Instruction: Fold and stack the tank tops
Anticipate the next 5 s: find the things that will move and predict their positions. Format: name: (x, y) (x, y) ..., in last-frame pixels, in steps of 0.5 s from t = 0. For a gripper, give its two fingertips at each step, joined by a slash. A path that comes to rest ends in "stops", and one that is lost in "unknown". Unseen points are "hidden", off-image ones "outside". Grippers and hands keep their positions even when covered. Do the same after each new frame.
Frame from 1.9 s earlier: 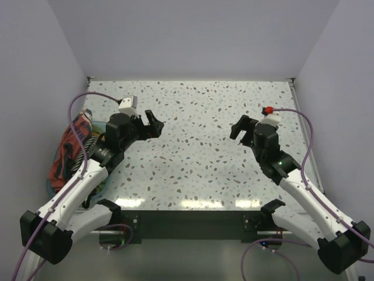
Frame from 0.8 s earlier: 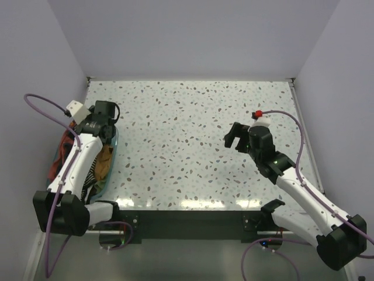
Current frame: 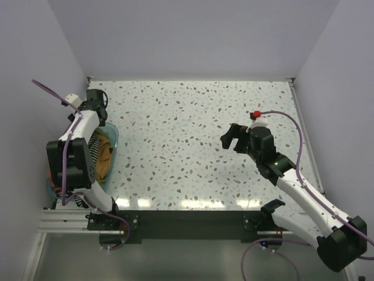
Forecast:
red tank top with dark trim: (68, 151) (76, 126) (137, 76) (188, 123) (217, 151) (217, 151) (213, 151) (189, 141) (184, 136) (182, 133) (192, 131)
robot's left gripper: (80, 132)/(84, 128) (71, 97)/(71, 97) (126, 29)/(126, 29) (181, 88)/(193, 89) (153, 136)/(163, 133) (134, 144)/(143, 139) (128, 141)/(137, 136) (128, 141)/(136, 136) (154, 142)/(165, 139) (161, 156)/(172, 153) (161, 147)/(161, 147)
robot's right gripper: (221, 137)/(240, 139) (219, 137)/(237, 138) (220, 124)/(240, 126) (231, 118)/(251, 123) (228, 141)/(248, 144) (226, 153)/(245, 156) (213, 168)/(230, 169) (172, 148)/(184, 150) (187, 144)/(203, 145) (207, 161)/(223, 161) (212, 148)/(213, 148)

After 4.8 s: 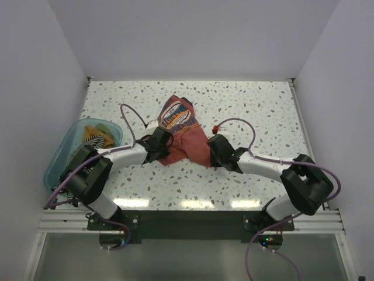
red tank top with dark trim: (182, 133) (207, 128) (210, 135) (198, 149) (195, 154) (195, 154) (196, 152) (203, 136) (195, 139) stops
robot's left gripper: (163, 152)/(165, 152) (157, 112)/(157, 112) (163, 116)/(170, 114) (148, 140)/(157, 137) (169, 158)/(179, 159) (178, 169)/(189, 173) (174, 168)/(174, 168) (161, 124)/(161, 124) (151, 150)/(158, 146) (167, 154)/(175, 152) (167, 148)/(174, 145)
robot's right gripper: (212, 160)/(215, 160) (227, 113)/(227, 113) (217, 105)/(217, 105) (179, 200)/(191, 187) (202, 158)/(217, 156) (200, 160)/(206, 159) (220, 162)/(220, 162) (250, 126)/(250, 126) (232, 170)/(232, 170) (232, 168)/(232, 168) (231, 164)/(231, 164)

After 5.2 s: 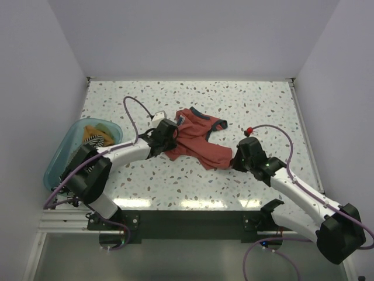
red tank top with dark trim: (196, 139) (202, 134) (207, 105) (202, 117) (198, 66) (191, 94) (178, 120) (174, 129) stops
robot's left gripper: (170, 144)/(173, 143) (158, 117)/(158, 117) (133, 75)/(133, 75) (130, 58)/(130, 58) (158, 17)/(158, 17) (144, 95)/(144, 95) (141, 154)/(147, 149) (141, 151)/(147, 147) (140, 155)/(145, 152) (144, 155)/(147, 154) (141, 173)/(145, 170)
robot's right gripper: (232, 163)/(232, 163) (248, 125)/(248, 125) (291, 75)/(291, 75) (285, 41)/(285, 41) (257, 16)/(257, 16) (255, 102)/(255, 102) (245, 155)/(254, 160) (232, 160)/(241, 163) (232, 164)/(234, 165) (252, 152)/(252, 152) (236, 166)/(239, 167)

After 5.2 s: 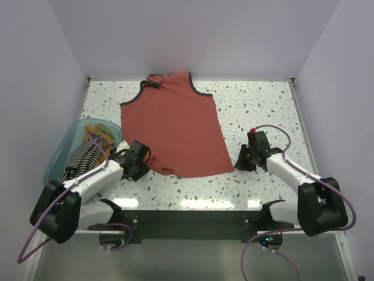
red tank top with dark trim: (174, 129) (174, 129) (177, 128) (183, 130) (188, 132) (188, 132) (188, 132) (188, 132) (190, 132) (196, 135) (200, 138)
robot's left gripper: (141, 175)/(146, 172) (142, 171)/(146, 168) (143, 168)/(143, 168) (154, 178)/(154, 178) (160, 193)/(160, 193) (137, 145)/(143, 141) (133, 133)/(138, 130) (130, 128)/(135, 124) (132, 127)/(136, 124) (134, 138)/(139, 135) (147, 123)/(154, 119)
robot's right gripper: (235, 167)/(238, 168) (227, 170)/(231, 171) (236, 163)/(236, 163) (254, 151)/(254, 151) (260, 151)/(264, 154) (227, 151)/(234, 151) (173, 189)/(178, 186) (162, 196)/(168, 191) (165, 191)/(166, 191) (179, 203)/(179, 203) (196, 217)/(196, 217)

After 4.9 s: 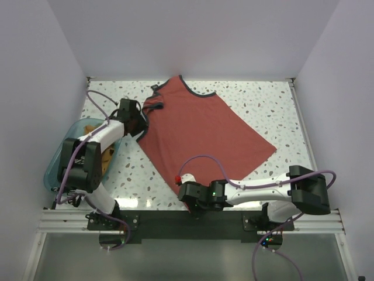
robot's left gripper: (141, 131)/(147, 127) (164, 117)/(172, 114) (161, 108)/(169, 105) (132, 105)/(139, 101) (122, 100)/(128, 95) (139, 118)/(146, 113) (133, 151)/(139, 147) (135, 149)/(141, 144) (135, 146)/(140, 142) (138, 143)/(138, 143) (127, 135)/(127, 135)
robot's right gripper: (193, 215)/(193, 215) (194, 217)/(194, 217) (194, 218)/(194, 218) (194, 218)/(194, 218) (194, 218)/(194, 218) (195, 217)/(195, 217) (195, 215)/(195, 215) (195, 215)/(195, 215) (195, 215)/(195, 215) (195, 215)/(195, 215) (180, 218)/(180, 218)

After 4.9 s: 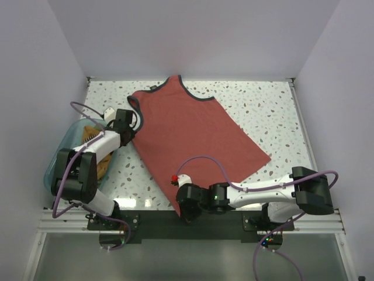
robot's left gripper: (128, 136)/(128, 136) (139, 116)/(139, 116) (158, 111)/(158, 111) (160, 112)/(160, 112) (159, 112)/(165, 109) (146, 112)/(152, 108) (142, 125)/(147, 122) (144, 118)/(145, 118) (141, 117)/(144, 115) (139, 104)/(144, 102) (159, 121)/(162, 120)
robot's right gripper: (182, 218)/(182, 218) (184, 198)/(184, 198) (205, 188)/(205, 188) (215, 184)/(215, 184) (218, 183)/(224, 181) (200, 185)/(206, 181) (192, 196)/(197, 191) (199, 198)/(199, 198) (192, 206)/(197, 202) (196, 190)/(203, 186) (197, 191)/(203, 187)

